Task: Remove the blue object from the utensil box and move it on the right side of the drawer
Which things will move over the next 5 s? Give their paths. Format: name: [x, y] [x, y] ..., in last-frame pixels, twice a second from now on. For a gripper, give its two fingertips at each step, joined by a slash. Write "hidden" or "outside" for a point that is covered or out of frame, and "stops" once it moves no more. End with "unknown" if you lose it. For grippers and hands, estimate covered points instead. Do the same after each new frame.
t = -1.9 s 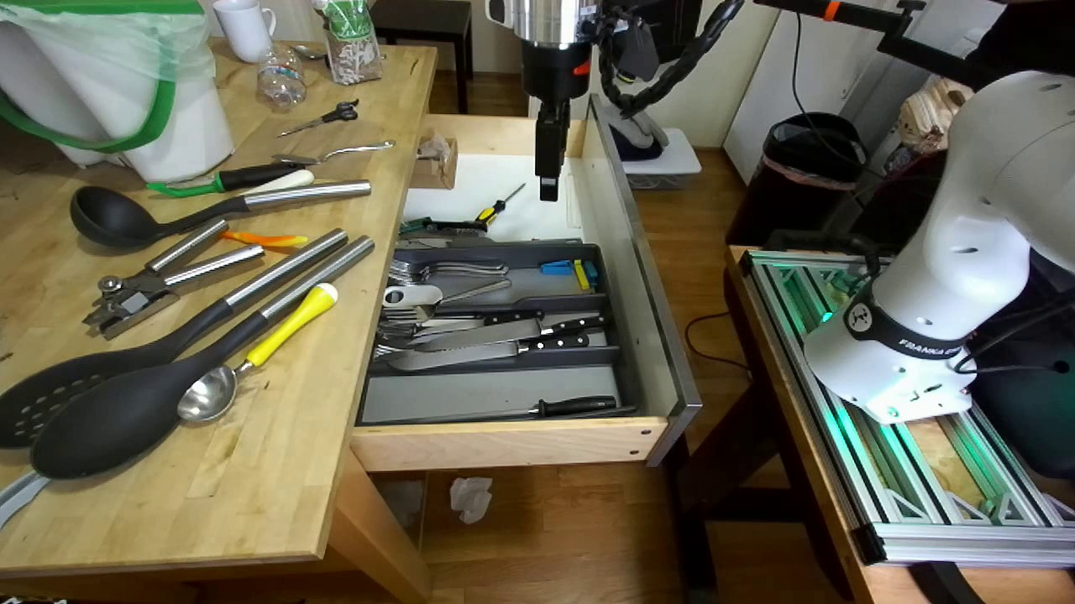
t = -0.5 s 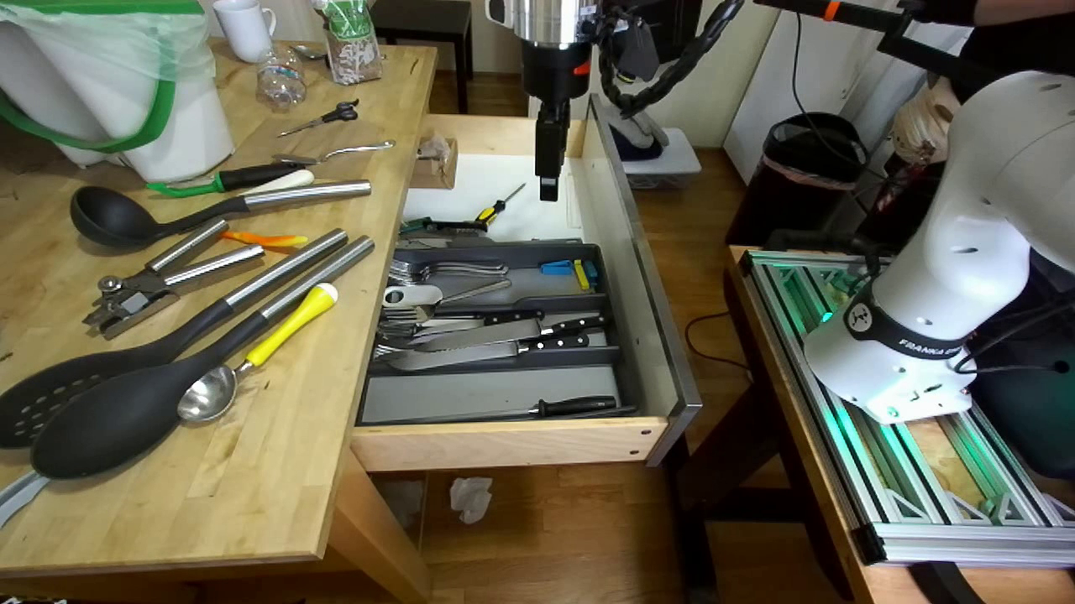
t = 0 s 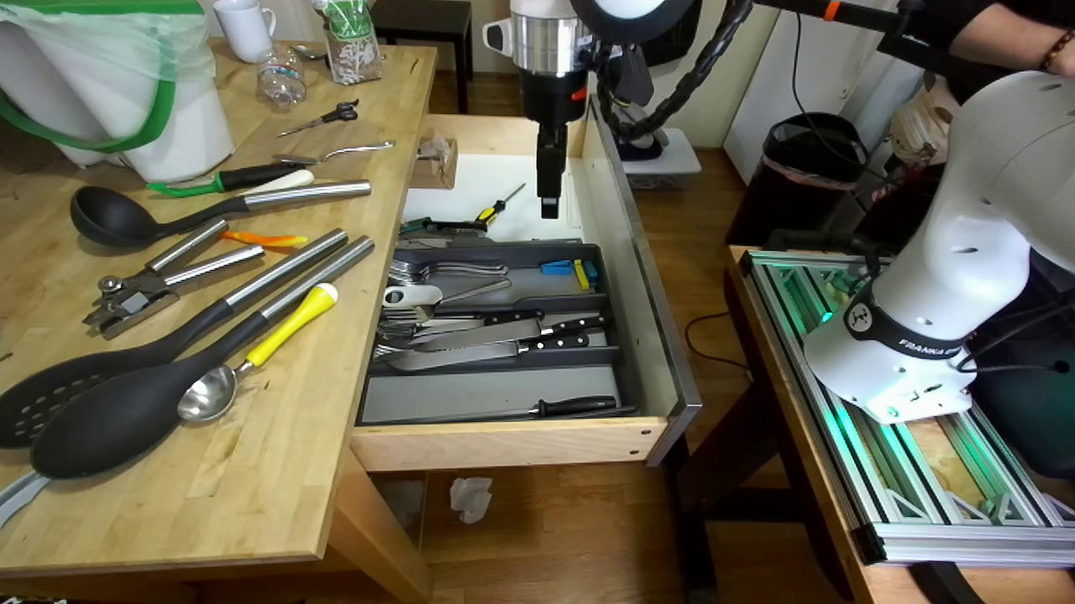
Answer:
blue plastic clip: [556, 267] [556, 267] [556, 267] [556, 267] [556, 267] [556, 267] [557, 268] [559, 270] [559, 248] [540, 199] [524, 220]
gripper: [553, 183]/[550, 218] [546, 211]/[541, 247] [548, 232]/[545, 267] [549, 252]/[548, 280] [543, 266]/[542, 279] [544, 257]/[544, 273] [547, 260]/[547, 276] [552, 268]/[552, 273] [551, 247]/[550, 251] [534, 193]/[532, 196] [543, 173]/[533, 184]

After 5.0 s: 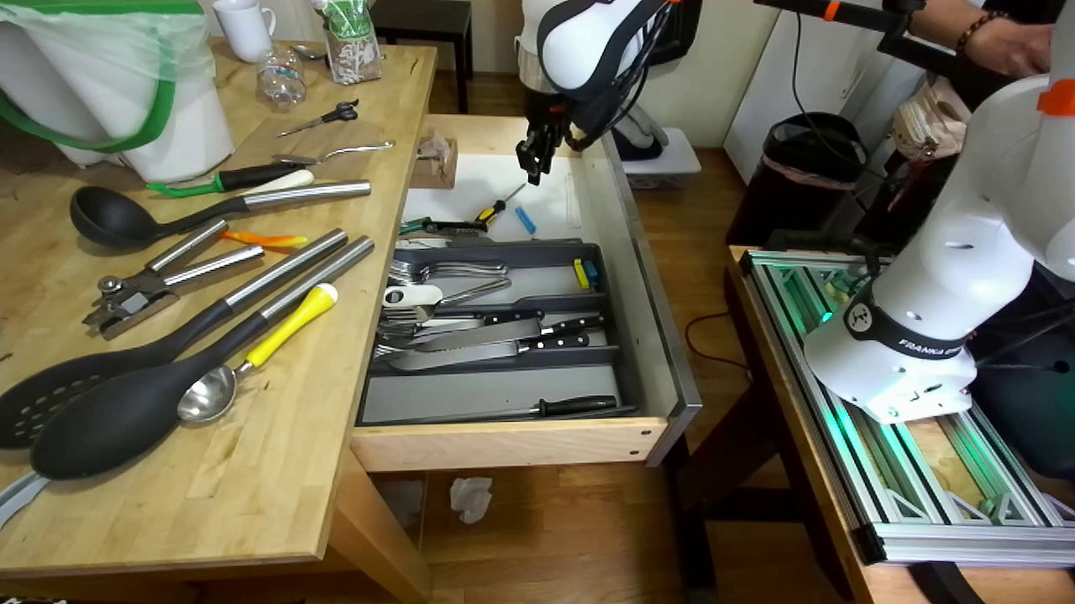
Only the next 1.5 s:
gripper: [543, 173]/[533, 184] [558, 175]/[539, 202] [559, 172]/[542, 203] [527, 149]/[525, 185]

